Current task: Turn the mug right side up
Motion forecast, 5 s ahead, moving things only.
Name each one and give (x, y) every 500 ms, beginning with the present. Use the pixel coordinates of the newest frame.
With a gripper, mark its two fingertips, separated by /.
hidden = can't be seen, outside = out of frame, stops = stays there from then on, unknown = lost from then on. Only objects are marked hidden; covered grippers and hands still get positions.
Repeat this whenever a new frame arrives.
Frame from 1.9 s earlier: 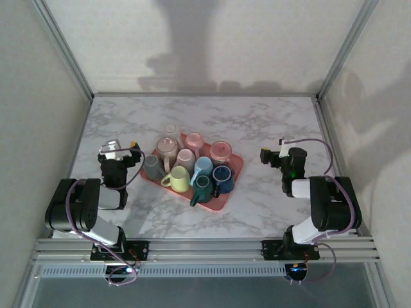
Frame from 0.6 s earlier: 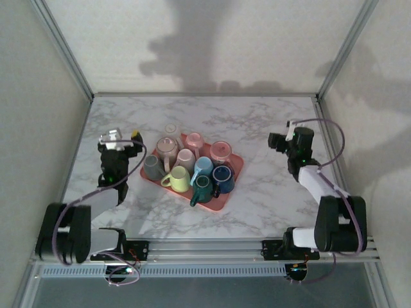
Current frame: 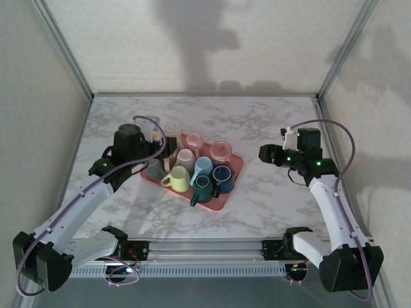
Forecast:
dark green mug: (202, 189) (202, 189) (202, 189) (202, 189) (202, 189) (203, 189) (203, 187) (201, 177) (199, 151) (202, 135) (206, 119)
robot's left gripper: (157, 135)/(174, 138) (191, 181)/(203, 190) (190, 200)/(200, 206) (189, 195)/(199, 200) (189, 196)/(197, 199) (191, 196)/(197, 199) (192, 196)/(195, 198) (193, 190)/(196, 191) (188, 158)/(190, 159) (200, 134)/(202, 135) (206, 124)/(207, 124)
robot's right gripper: (260, 152)/(273, 154) (253, 169)/(264, 172) (252, 172)/(263, 175) (251, 173)/(261, 176) (250, 175)/(260, 177) (250, 175)/(260, 177) (250, 175)/(260, 177) (250, 174)/(258, 176) (243, 169)/(249, 171) (240, 150)/(242, 152) (231, 142)/(231, 145)

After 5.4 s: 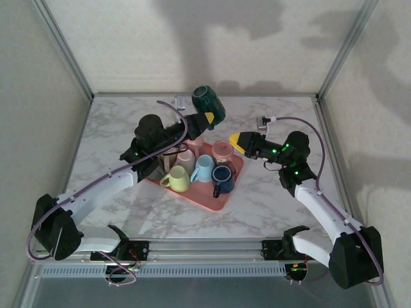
dark green mug: (209, 107) (211, 105) (214, 103) (216, 103) (226, 102) (246, 104) (260, 109) (262, 115) (261, 119) stops
robot's left gripper: (211, 115)/(212, 115) (214, 111)/(215, 111) (216, 111)/(216, 110) (216, 107)/(216, 106) (206, 114)/(211, 108) (183, 117)/(197, 120) (179, 119)/(195, 133) (183, 121)/(197, 135) (184, 124)/(198, 138) (185, 126)/(199, 141) (180, 124)/(197, 136)
robot's right gripper: (230, 137)/(230, 141) (228, 126)/(228, 129) (225, 114)/(224, 117) (224, 111)/(223, 111) (226, 110)/(226, 110) (246, 105)/(247, 105) (259, 110)/(260, 110) (257, 113)/(257, 113) (257, 121)/(257, 121) (253, 122)/(259, 120) (250, 119)/(259, 117)

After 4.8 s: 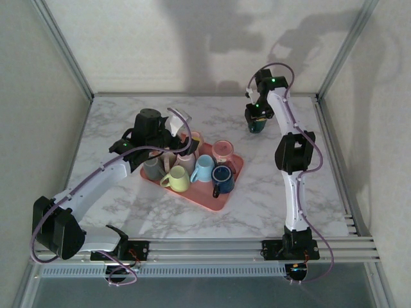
navy blue mug: (223, 180) (223, 180) (223, 180) (223, 180) (223, 180) (223, 180) (223, 179) (223, 179) (223, 180) (221, 164) (218, 142)
robot's left gripper: (183, 126)/(198, 139) (190, 134)/(207, 142) (198, 168)/(213, 174) (202, 185)/(214, 189) (207, 190)/(217, 194) (214, 187)/(222, 190) (215, 187)/(221, 189) (214, 187)/(219, 189) (216, 187)/(218, 188) (217, 182)/(219, 183) (209, 150)/(210, 151)
robot's right gripper: (251, 121)/(258, 119) (250, 123)/(260, 123) (247, 156)/(256, 158) (244, 169)/(252, 172) (243, 168)/(251, 170) (243, 170)/(251, 172) (243, 170)/(251, 173) (242, 170)/(250, 173) (243, 170)/(251, 173) (248, 170)/(255, 173) (246, 161)/(252, 164)

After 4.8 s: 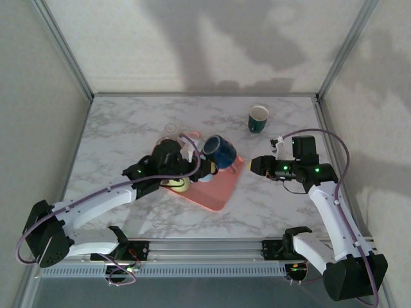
navy blue mug: (220, 153) (215, 127) (213, 113) (213, 108) (212, 106) (213, 106) (225, 108) (251, 116) (277, 123) (284, 123) (281, 122)
robot's left gripper: (211, 164)/(213, 164) (208, 137)/(209, 138) (210, 127)/(210, 127) (210, 123)/(210, 123) (210, 121)/(210, 121) (207, 125)/(209, 125) (193, 130)/(200, 132) (191, 133)/(201, 140) (195, 133)/(205, 140) stops
robot's right gripper: (249, 167)/(255, 169) (243, 153)/(247, 156) (227, 144)/(229, 145) (219, 130)/(219, 131) (212, 123)/(212, 124) (213, 125)/(213, 125) (224, 124)/(225, 125) (253, 132)/(256, 132) (279, 135)/(281, 135) (284, 133)/(286, 133) (279, 129)/(281, 129)

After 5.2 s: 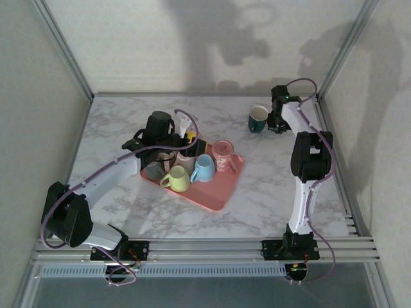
pink patterned mug: (223, 155) (223, 155) (223, 155) (223, 155) (223, 155) (223, 155) (223, 155) (223, 150) (225, 135) (224, 117) (219, 105)
robot's left gripper: (196, 137)/(207, 143) (196, 137)/(206, 143) (193, 134)/(205, 140) (185, 148)/(197, 152) (183, 152)/(195, 156) (182, 154)/(194, 158) (182, 155)/(193, 158) (182, 153)/(194, 155) (184, 146)/(195, 148) (191, 142)/(196, 141) (195, 136)/(195, 131)
robot's right gripper: (278, 129)/(280, 129) (276, 128)/(283, 129) (279, 130)/(290, 132) (249, 158)/(258, 154) (233, 169)/(241, 161) (230, 166)/(236, 160) (231, 162)/(233, 160) (232, 160)/(234, 158) (233, 147)/(235, 146) (228, 132)/(229, 131) (222, 116)/(223, 116)

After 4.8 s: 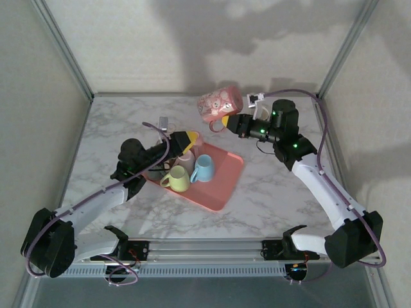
pink patterned mug: (220, 106) (218, 103) (217, 100) (216, 99) (214, 99) (217, 98) (220, 96) (226, 99) (232, 102) (231, 105) (231, 112)
robot's left gripper: (195, 139)/(196, 135) (198, 134)/(196, 129) (205, 126)/(202, 121) (212, 122)/(209, 117) (212, 120)/(211, 118) (215, 117)/(214, 116) (214, 114)/(216, 113) (219, 113)/(222, 114) (224, 116)/(228, 116) (226, 115)/(230, 116) (225, 125)/(229, 126)
robot's right gripper: (223, 120)/(225, 120) (220, 114)/(221, 115) (219, 114)/(220, 114) (217, 115)/(218, 115) (216, 114)/(217, 114) (229, 116)/(234, 118) (254, 132)/(263, 134) (258, 137)/(269, 141) (265, 138)/(276, 142) stops

